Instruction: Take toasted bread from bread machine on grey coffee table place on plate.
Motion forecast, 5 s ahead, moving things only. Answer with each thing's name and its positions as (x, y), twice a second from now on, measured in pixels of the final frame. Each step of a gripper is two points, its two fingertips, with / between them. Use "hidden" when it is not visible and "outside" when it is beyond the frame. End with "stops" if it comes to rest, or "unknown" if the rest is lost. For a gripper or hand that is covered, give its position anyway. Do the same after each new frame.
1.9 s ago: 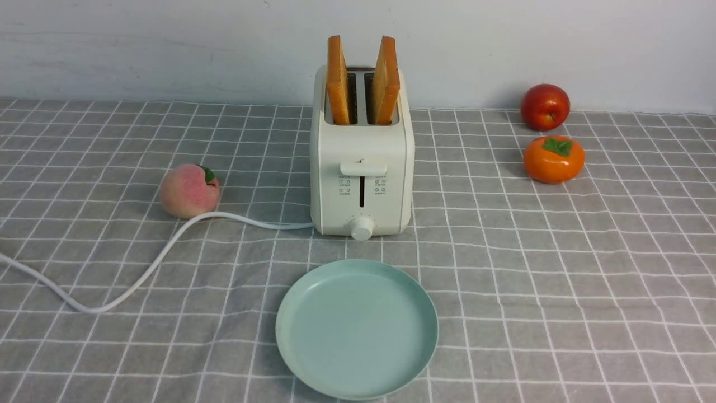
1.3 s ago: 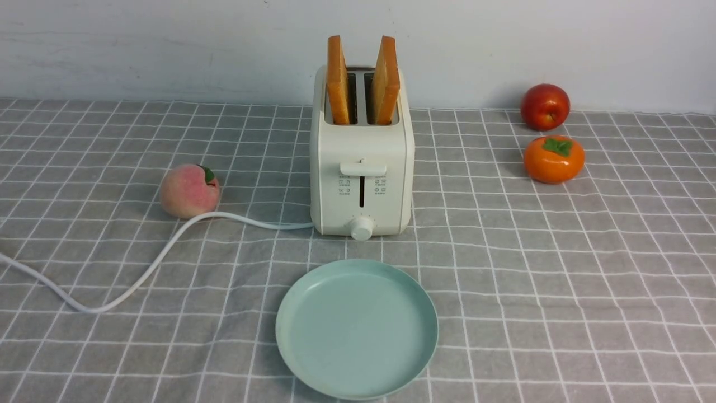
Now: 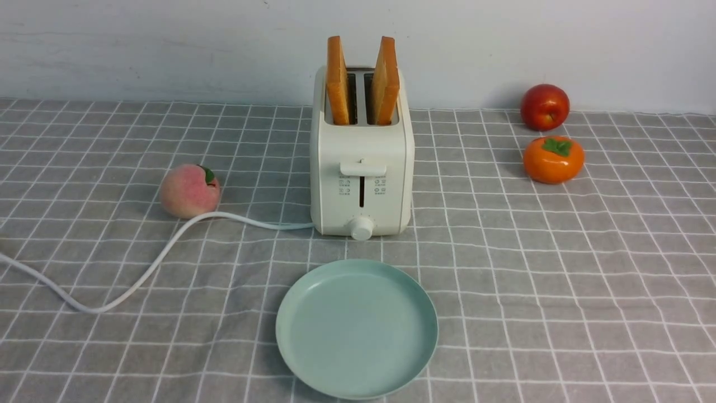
toast slice: (338, 86) (338, 86) (338, 86) (337, 83) (321, 73) (287, 127) (373, 300) (361, 314) (350, 329) stops
robot's left gripper: outside (206, 169)/(206, 169) (310, 55)/(317, 54) (325, 79)/(361, 69) (319, 57)/(328, 57) (257, 104)/(268, 103) (354, 283)/(362, 282) (329, 296)/(355, 298) (236, 224)/(240, 225) (110, 288)/(110, 288) (26, 361)/(26, 361)
robot's right gripper: outside outside outside outside outside outside outside outside outside (476, 85)/(497, 86) (378, 93)/(419, 97)

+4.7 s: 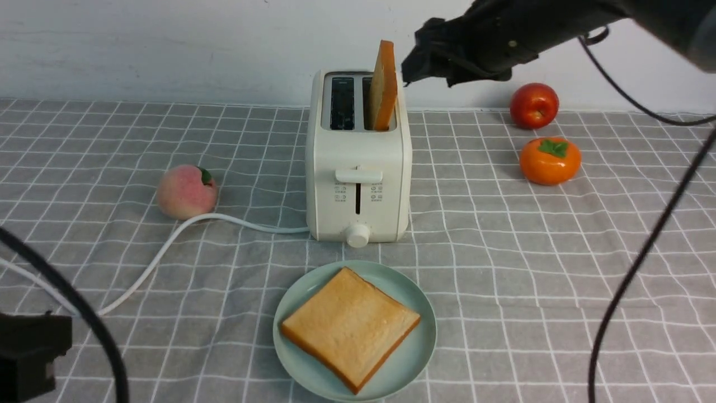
toast slice: (384, 91) (388, 65) (384, 121) (374, 250) (348, 302) (352, 319) stops
robot's left gripper: (81, 321)/(81, 321) (11, 381)/(11, 381) outside (8, 389)/(8, 389) (12, 395)/(12, 395) (13, 394)/(13, 394) (24, 343)/(24, 343) (25, 335)/(25, 335) (24, 337)/(25, 337) outside/(1, 378) outside
robot's right gripper: (418, 76)/(454, 77) (386, 90)/(401, 92) outside (468, 178)/(474, 178) (374, 280)/(381, 284) (461, 249)/(489, 246) outside outside stops

